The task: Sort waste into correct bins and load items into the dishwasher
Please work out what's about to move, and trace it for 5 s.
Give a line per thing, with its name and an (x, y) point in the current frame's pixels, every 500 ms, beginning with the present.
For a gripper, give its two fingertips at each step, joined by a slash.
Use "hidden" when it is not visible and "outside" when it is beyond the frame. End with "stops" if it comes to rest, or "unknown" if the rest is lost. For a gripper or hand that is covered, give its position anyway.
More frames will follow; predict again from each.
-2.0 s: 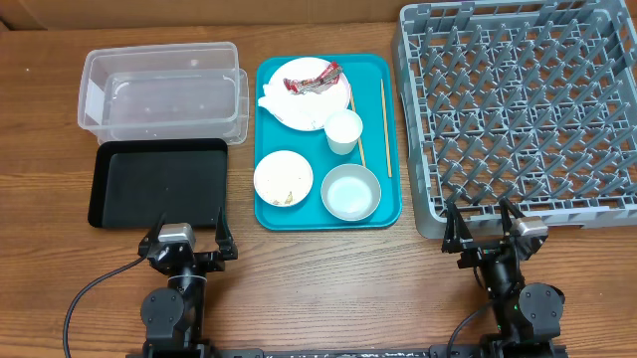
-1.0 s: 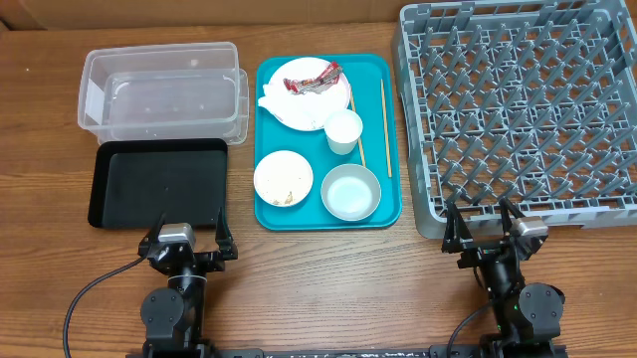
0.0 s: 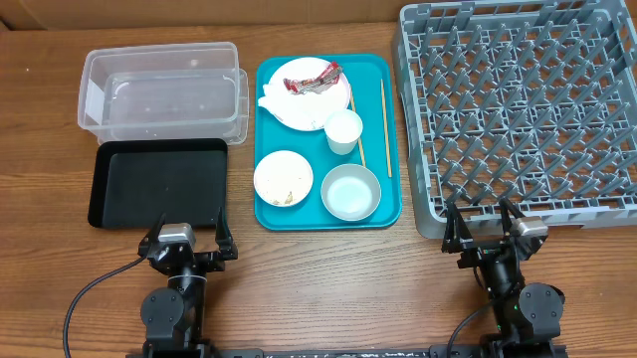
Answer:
red snack wrapper: (314, 80) (314, 80) (314, 80) (314, 80) (314, 80) (314, 80) (314, 80) (314, 80) (314, 80) (315, 82) (320, 91)
robot's left gripper: (167, 213)/(220, 209) (168, 211)/(221, 208) (185, 206)/(237, 211) (171, 182)/(231, 191) (190, 111)/(248, 122) (252, 69)/(308, 82) (277, 79)/(328, 80) (272, 71)/(311, 51) (288, 104)/(318, 82) (292, 119)/(318, 101) (310, 114)/(310, 114)
robot's right gripper: (457, 203)/(507, 197) (458, 203)/(508, 197) (456, 203)/(506, 193) (464, 202)/(517, 190) (471, 177)/(527, 168) (463, 133)/(521, 131) (457, 135)/(512, 134) (456, 137)/(512, 137) (456, 148)/(511, 148) stops

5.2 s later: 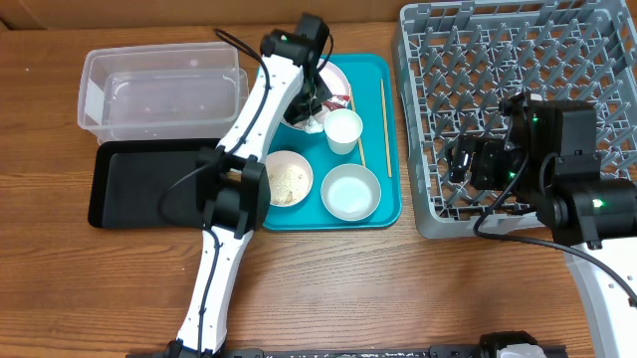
crumpled white napkin: (310, 115) (277, 100) (213, 81) (196, 104) (188, 102) stops
red snack wrapper: (322, 95) (317, 89) (316, 87) (316, 87) (316, 87) (302, 84) (278, 79) (255, 74) (212, 88) (178, 104) (174, 101)
robot's left gripper: (309, 114)/(309, 114) (293, 102)/(293, 102) (201, 78)/(211, 73) (189, 94)/(225, 74) (293, 73)/(334, 63) (302, 99)/(334, 85) (312, 103)/(321, 99) (291, 95)/(291, 95) (172, 77)/(185, 65) (173, 105)/(205, 82) (213, 70)/(265, 52)

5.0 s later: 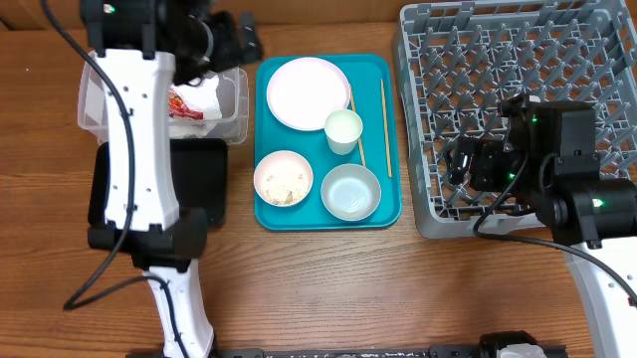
pale pink bowl: (283, 178) (283, 178) (283, 178) (277, 177) (248, 172) (219, 167) (195, 164) (187, 171) (172, 161) (167, 162) (191, 168)
leftover rice: (284, 185) (284, 185) (284, 185) (277, 184) (246, 178) (214, 173) (187, 172) (174, 190) (172, 198) stops
robot's left gripper: (213, 70)/(265, 52) (280, 151)/(314, 147) (307, 169)/(323, 167) (307, 177)/(315, 177) (306, 183)/(307, 183) (273, 159)/(273, 159) (217, 154)/(217, 154) (191, 160)/(191, 160) (164, 149)/(164, 149) (158, 148)/(158, 148) (182, 158)/(182, 157)

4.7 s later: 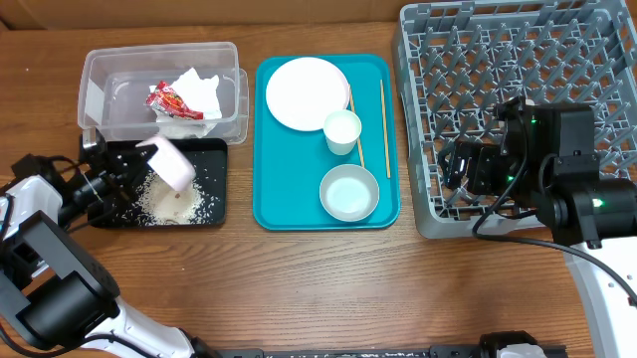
pale pink bowl: (166, 163) (208, 171) (272, 157) (277, 166) (281, 171) stops
white cup: (343, 131) (343, 131) (343, 131) (343, 131) (343, 131) (343, 130) (339, 121) (331, 93) (345, 93) (360, 93) (365, 91)
robot's left gripper: (159, 151)/(159, 150) (217, 148)/(217, 148) (300, 152)/(301, 152) (294, 175)/(313, 176) (305, 101)/(345, 105) (325, 129)/(332, 130) (322, 119)/(322, 119) (321, 91)/(321, 91) (344, 89)/(344, 89) (362, 98)/(362, 98) (363, 94)/(363, 94)
robot's right gripper: (446, 159)/(498, 159) (446, 159)/(498, 159) (446, 158)/(498, 158) (446, 157)/(498, 157) (446, 153)/(498, 153) (446, 153)/(498, 153) (437, 142)/(486, 141) (389, 108)/(410, 97) (373, 100)/(382, 86) stops

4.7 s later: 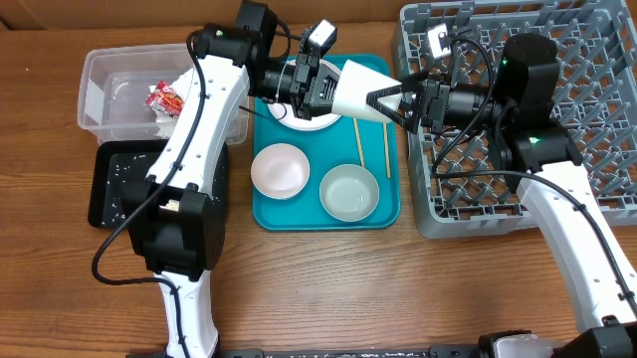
white cup: (365, 92) (365, 90) (375, 97) (422, 138) (469, 179) (459, 193) (450, 198) stops
light grey bowl: (349, 192) (349, 192) (349, 192) (349, 192) (349, 192) (349, 192) (349, 192) (349, 192) (356, 182) (387, 134) (418, 86)
robot's left gripper: (362, 96)/(362, 96) (363, 93)/(363, 93) (361, 91)/(362, 84) (315, 82)/(327, 76) (286, 105)/(305, 104) (261, 74)/(289, 76) (234, 59)/(275, 62) (177, 55)/(235, 45) (162, 56)/(221, 43) stops
robot's right gripper: (372, 100)/(379, 88) (373, 100)/(379, 88) (388, 93)/(394, 86) (444, 130)/(463, 141) (468, 172)/(502, 182) (452, 181)/(494, 192) (438, 137)/(482, 148) (364, 171)/(394, 168) (372, 195)/(389, 193) (384, 196)/(384, 196) (489, 83)/(489, 83)

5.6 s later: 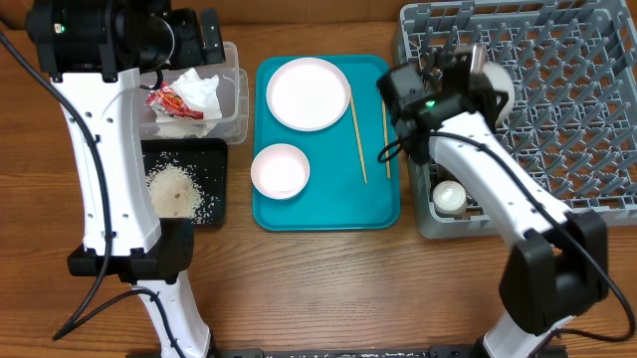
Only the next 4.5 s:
pale pink bowl: (281, 171) (281, 171) (281, 171) (281, 171) (281, 171) (282, 171) (285, 170) (291, 169) hidden (481, 36)
light grey bowl: (493, 92) (481, 115) (461, 134) (448, 147) hidden (445, 148) stops
robot's right gripper: (509, 100)/(509, 100) (498, 122)/(498, 122) (460, 138)/(477, 135) (397, 123)/(447, 114) (309, 130)/(340, 130) (309, 172)/(314, 173) (303, 172)/(318, 174) (321, 174)/(321, 174) outside (488, 27)/(488, 27)

